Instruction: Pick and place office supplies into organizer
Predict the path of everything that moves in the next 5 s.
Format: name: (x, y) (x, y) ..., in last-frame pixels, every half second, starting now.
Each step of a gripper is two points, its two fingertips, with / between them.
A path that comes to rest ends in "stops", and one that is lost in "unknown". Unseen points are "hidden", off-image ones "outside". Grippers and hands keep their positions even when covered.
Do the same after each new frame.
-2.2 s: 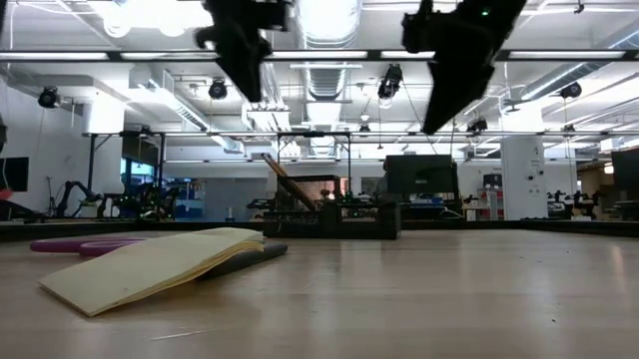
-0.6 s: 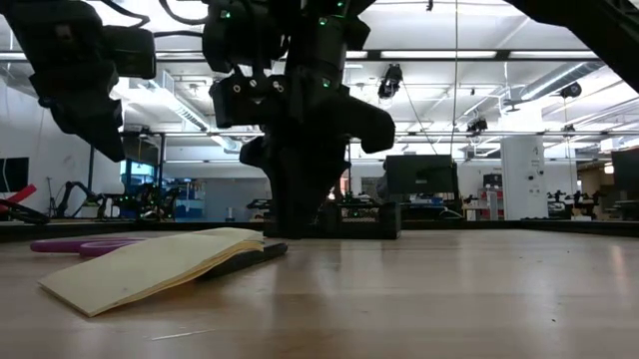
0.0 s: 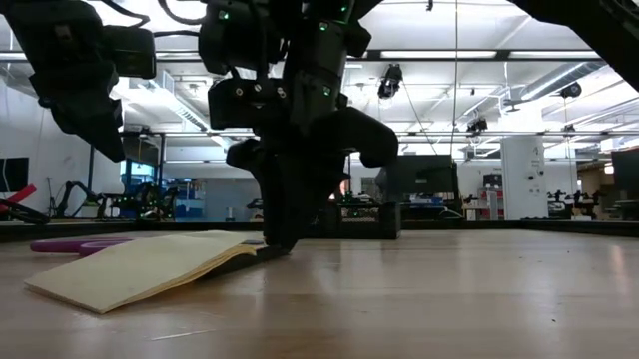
black pen: (237, 261) (256, 250) (211, 198) (225, 157) (290, 133) (313, 136) (316, 126) (314, 125) (310, 122) (309, 121) (307, 130)
yellow sticky note pad: (144, 268) (148, 253) (134, 213) (97, 220) (77, 234) stops
robot's left gripper: (120, 154)/(118, 145) (125, 149)/(123, 140) (127, 149)/(125, 140) (153, 133)/(153, 123) (185, 75)/(187, 65) (237, 75)/(240, 63) (271, 91)/(274, 75) (281, 107)/(287, 83) (278, 113)/(284, 90) (279, 110)/(282, 98) (282, 110)/(283, 108)
robot's right gripper: (285, 247)/(274, 244) (314, 265)/(311, 265) (280, 254)/(282, 254) (248, 169)/(249, 169) (315, 140)/(316, 140) (337, 147)/(338, 147) (342, 140)/(343, 140) (342, 140)/(342, 140) (337, 138)/(338, 138) stops

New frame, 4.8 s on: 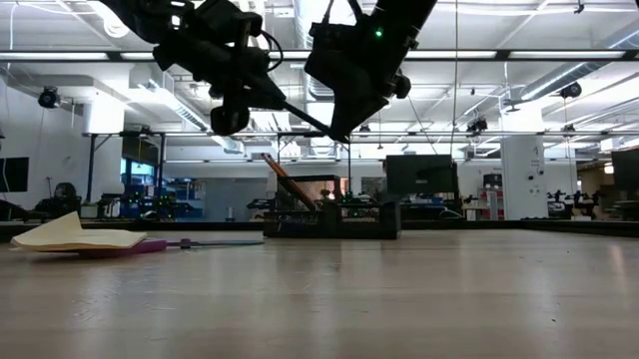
black pen: (309, 121) (305, 145) (302, 169) (299, 193) stops
yellow sticky note pad: (77, 234) (77, 234) (77, 234) (77, 234) (77, 234) (77, 234) (77, 234) (77, 234) (71, 235) (63, 235) (131, 214)
robot's left gripper: (281, 106)/(282, 101) (283, 113)/(283, 112) (279, 132)/(280, 131) (282, 140)/(285, 137) (222, 126)/(223, 116) (123, 152)/(126, 135) (59, 195)/(61, 182) (47, 218)/(51, 206) (69, 223)/(77, 208) (82, 229)/(87, 222) (97, 214)/(97, 214)
robot's right gripper: (334, 137)/(336, 137) (349, 146)/(356, 144) (412, 180)/(416, 176) (409, 184)/(412, 181) (331, 178)/(334, 180) (246, 161)/(250, 164) (232, 171)/(240, 176) (237, 178)/(245, 184) (235, 177)/(244, 183) (236, 179)/(245, 184) (277, 140)/(284, 142)

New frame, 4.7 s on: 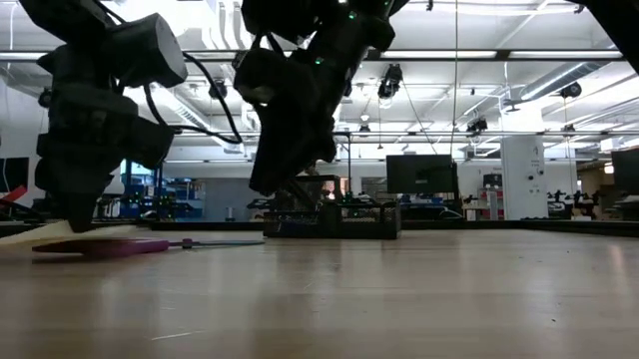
yellow sticky note pad: (60, 235) (178, 200) (296, 165) (362, 175) (361, 204) (366, 210) (367, 224) stops
robot's left gripper: (79, 230)/(80, 228) (154, 176)/(154, 176) (315, 120)/(315, 120) (371, 149)/(371, 149) (369, 180)/(369, 180) (380, 182)/(378, 186) (362, 162)/(360, 172) (235, 190)/(232, 190) (125, 189)/(125, 186) (97, 227)/(95, 226) (109, 239)/(107, 239)
robot's right gripper: (252, 186)/(260, 191) (322, 91)/(329, 92) (426, 60)/(431, 60) (437, 58)/(443, 58) (438, 58)/(443, 58) (438, 59)/(444, 59) (444, 70)/(449, 69) (387, 82)/(389, 84) (296, 77)/(297, 86) (283, 137)/(289, 147) (286, 138)/(293, 148)

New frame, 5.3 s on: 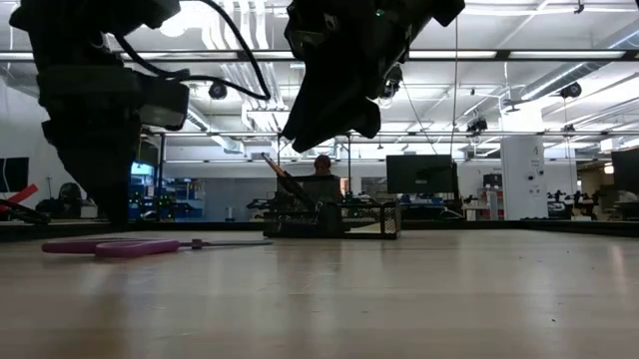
purple-handled scissors: (151, 246) (156, 244) (159, 245) (161, 245) (161, 245) (164, 245) (185, 224) (225, 149) (266, 127) (286, 130) (291, 150)
robot's left gripper: (120, 220)/(120, 217) (125, 236)/(130, 234) (131, 231)/(136, 230) (140, 225)/(142, 225) (117, 235)/(117, 235) (117, 249)/(114, 252) (129, 231)/(127, 233) (208, 119)/(205, 122) (261, 91)/(258, 94) (276, 121)/(272, 123) (280, 148)/(276, 151)
robot's right gripper: (287, 138)/(294, 148) (285, 137)/(294, 148) (284, 136)/(295, 148) (289, 140)/(300, 153) (290, 143)/(301, 155) (290, 143)/(301, 155) (289, 141)/(298, 150) (390, 98)/(399, 101) (421, 102)/(429, 104) (425, 103)/(432, 105) (428, 97)/(434, 99)

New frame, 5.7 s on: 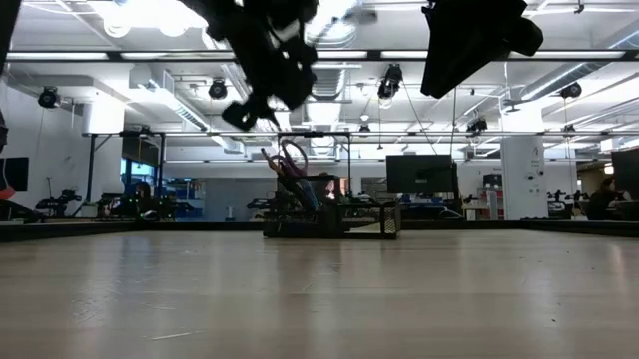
robot's left gripper: (290, 108)/(278, 122) (279, 23)/(273, 11) (234, 0)/outside outside outside (179, 41)/(166, 16) (165, 59)/(151, 37) (166, 85)/(157, 64) (168, 92)/(160, 72) (169, 95)/(161, 75) (169, 98)/(161, 78)
robot's right gripper: (426, 95)/(433, 98) (392, 84)/(395, 87) (430, 71)/(430, 71) (504, 36)/(504, 36) (530, 3)/(530, 3) (544, 17)/(544, 17) (523, 23)/(523, 23) (501, 76)/(501, 76) (493, 102)/(493, 102) (498, 75)/(498, 75) (490, 86)/(490, 86)

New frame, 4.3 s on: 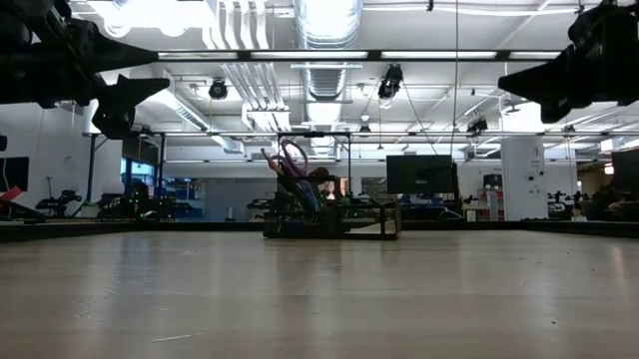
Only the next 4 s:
robot's left gripper: (169, 94)/(160, 74) (169, 98)/(161, 77) (170, 102)/(162, 82) (171, 106)/(163, 86) stops
robot's right gripper: (497, 87)/(497, 87) (493, 84)/(493, 84) (494, 92)/(494, 92) (531, 68)/(530, 68) (523, 75)/(523, 75) stops

